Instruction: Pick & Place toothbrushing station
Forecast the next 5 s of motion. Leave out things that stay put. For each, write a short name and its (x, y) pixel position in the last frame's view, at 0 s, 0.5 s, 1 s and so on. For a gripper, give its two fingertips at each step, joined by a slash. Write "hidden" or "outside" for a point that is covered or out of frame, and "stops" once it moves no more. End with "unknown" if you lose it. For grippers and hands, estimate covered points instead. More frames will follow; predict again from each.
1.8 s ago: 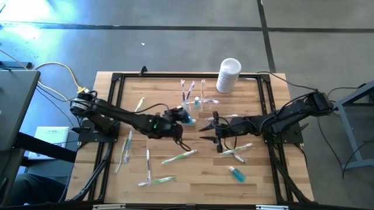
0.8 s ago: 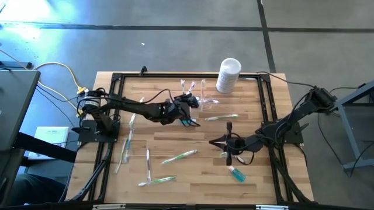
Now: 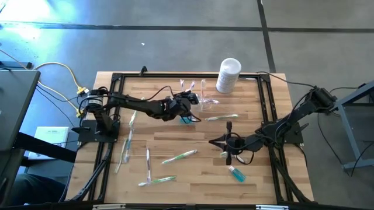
robot's left gripper: (190, 91)/(188, 92) (189, 95)/(187, 95) (191, 100)/(186, 100) (192, 99)/(187, 99) (196, 95)/(192, 97) (175, 89)/(171, 93) (153, 112)/(151, 118) (147, 120)/(146, 126) (148, 123)/(147, 128) (152, 123)/(150, 128) (155, 123)/(153, 129)
robot's right gripper: (209, 142)/(209, 142) (209, 142)/(209, 142) (209, 141)/(209, 141) (209, 142)/(209, 141) (209, 142)/(209, 142) (210, 142)/(210, 142) (210, 141)/(210, 141) (220, 148)/(220, 148) (225, 152)/(225, 152) (226, 159)/(227, 158) (231, 169)/(236, 164)

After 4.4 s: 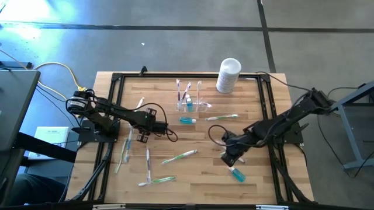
blue mouthwash bottle: (237, 174) (237, 174) (237, 174) (237, 174) (238, 173) (230, 171) (212, 148) (194, 125) (189, 103) (190, 100) (192, 99)
robot's left gripper: (151, 123)/(149, 128) (155, 123)/(153, 129) (157, 122)/(155, 128) (157, 122)/(155, 127) (157, 122)/(155, 127) (158, 122)/(156, 127) (158, 122)/(156, 127) (157, 123)/(155, 128) (156, 124)/(154, 129) (157, 124)/(156, 129) (158, 124)/(157, 130)
robot's right gripper: (226, 158)/(227, 157) (229, 167)/(234, 162) (229, 171)/(234, 166) (230, 171)/(234, 166) (232, 169)/(234, 167) (221, 167)/(223, 164) (201, 142)/(201, 138) (190, 123)/(190, 120) (185, 104)/(186, 100) (185, 100)/(186, 97) (188, 97)/(189, 93)

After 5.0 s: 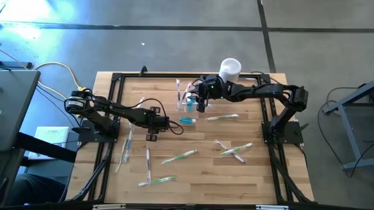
robot's left gripper: (158, 124)/(157, 130) (161, 124)/(160, 130) (161, 124)/(160, 130) (161, 124)/(160, 130) (161, 124)/(160, 130) (161, 125)/(160, 130) (160, 125)/(160, 130) (163, 125)/(163, 131) stops
robot's right gripper: (188, 97)/(189, 93) (188, 97)/(188, 94) (188, 96)/(189, 92) (189, 96)/(190, 90) (187, 93)/(189, 86) (195, 106)/(196, 98) (213, 128)/(213, 121) (228, 118)/(232, 112) (230, 118)/(232, 113) (225, 120)/(227, 115) (225, 119)/(226, 114)

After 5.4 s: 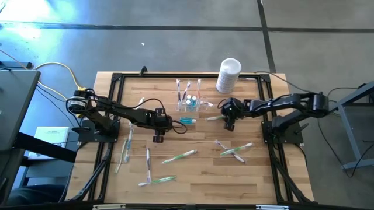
wrapped green toothbrush: (222, 117) (225, 116) (228, 115) (231, 114) (223, 123) (211, 119) (211, 108) (212, 103) (212, 99) (213, 95) (211, 95)
robot's right gripper: (226, 120)/(227, 115) (225, 118)/(225, 117) (230, 116)/(230, 115) (231, 115)/(232, 114) (224, 121)/(224, 120) (211, 119)/(211, 119) (213, 105)/(212, 105) (212, 109)/(211, 109) (214, 99)/(214, 98) (213, 94)/(213, 94) (215, 91)/(214, 91)

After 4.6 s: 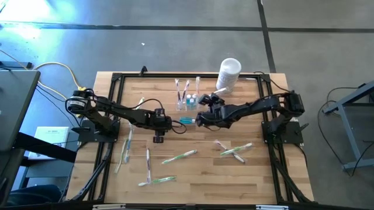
wrapped green toothbrush: (213, 94) (211, 95) (205, 97) (205, 99) stops
robot's left gripper: (165, 125)/(165, 131) (165, 125)/(165, 131) (165, 125)/(165, 131) (165, 125)/(165, 131) (165, 125)/(165, 131) (165, 125)/(165, 131) (164, 125)/(164, 131) (156, 125)/(155, 131) (141, 135)/(142, 140) (149, 148)/(145, 153) (152, 159)/(147, 164)
robot's right gripper: (214, 93)/(214, 93) (214, 92)/(214, 92) (208, 95)/(206, 94) (208, 97)/(202, 93) (209, 95)/(204, 90) (218, 83)/(221, 76) (224, 92)/(232, 84) (220, 122)/(225, 114) (215, 125)/(219, 117) stops

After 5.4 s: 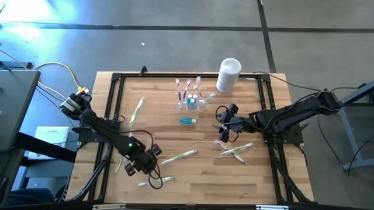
wrapped purple toothbrush: (148, 166) (148, 166) (150, 163) (161, 144) (173, 126) (182, 109) (182, 94) (181, 91) (181, 94) (182, 96) (183, 96)
wrapped green toothbrush: (157, 181) (157, 181) (164, 178) stops
robot's left gripper: (152, 163)/(147, 167) (153, 162)/(147, 166) (150, 162)/(149, 163) (151, 160)/(151, 160) (164, 133)/(164, 133) (182, 102)/(182, 102) (183, 92)/(183, 92) (179, 91)/(179, 91) (180, 97)/(181, 97) (180, 98)/(181, 101) (181, 100)/(182, 105)

